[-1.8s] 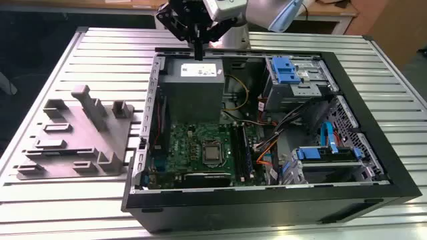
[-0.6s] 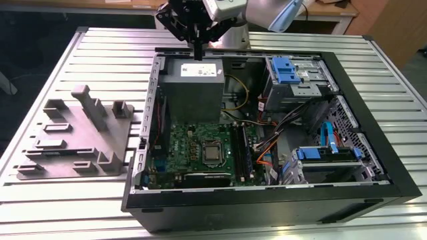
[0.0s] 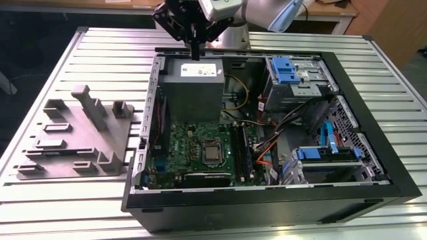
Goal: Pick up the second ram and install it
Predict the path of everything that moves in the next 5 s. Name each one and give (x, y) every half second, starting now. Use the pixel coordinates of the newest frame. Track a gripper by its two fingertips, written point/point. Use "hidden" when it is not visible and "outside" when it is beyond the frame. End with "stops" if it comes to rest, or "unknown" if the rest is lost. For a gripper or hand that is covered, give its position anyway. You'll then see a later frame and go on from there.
gripper: (196, 62)/(196, 62) (194, 62)/(193, 62) (190, 62)/(190, 62) (186, 62)/(186, 62) (182, 62)/(182, 62) (178, 62)/(177, 62) (170, 63)/(169, 63) (161, 64)/(161, 64) (151, 64)/(151, 64) (143, 65)/(143, 65) (135, 65)/(135, 65)

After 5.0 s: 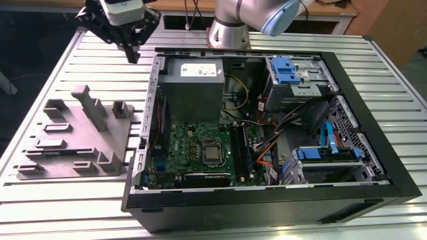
gripper: (135, 65)/(135, 65) (128, 65)/(128, 65) (120, 67)/(120, 67) (114, 70)/(114, 70) (108, 73)/(108, 73) (102, 77)/(102, 77) (97, 80)/(96, 80) (91, 84)/(90, 84) (84, 87)/(84, 87) (77, 90)/(77, 90) (71, 93)/(70, 93)

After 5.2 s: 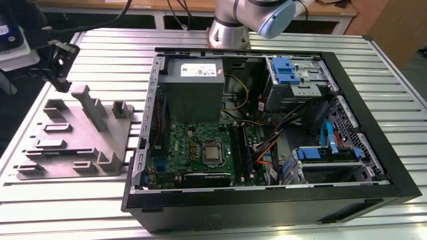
gripper: (68, 95)/(68, 95) (62, 98)/(61, 98) (58, 102)/(58, 102) (56, 106)/(55, 106) (53, 110)/(53, 110) (51, 115)/(51, 115) (51, 119)/(51, 119) (52, 123)/(52, 123) stops

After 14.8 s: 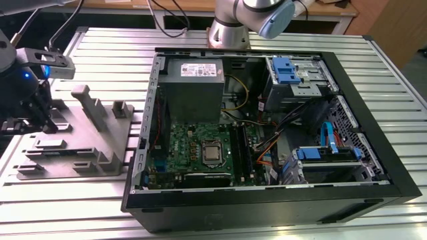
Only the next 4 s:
gripper: (55, 135)/(55, 135) (54, 137)/(54, 138) (54, 141)/(54, 141) (56, 144)/(56, 144) (57, 147)/(57, 147) (59, 149)/(59, 149) (60, 150)/(60, 150) stops

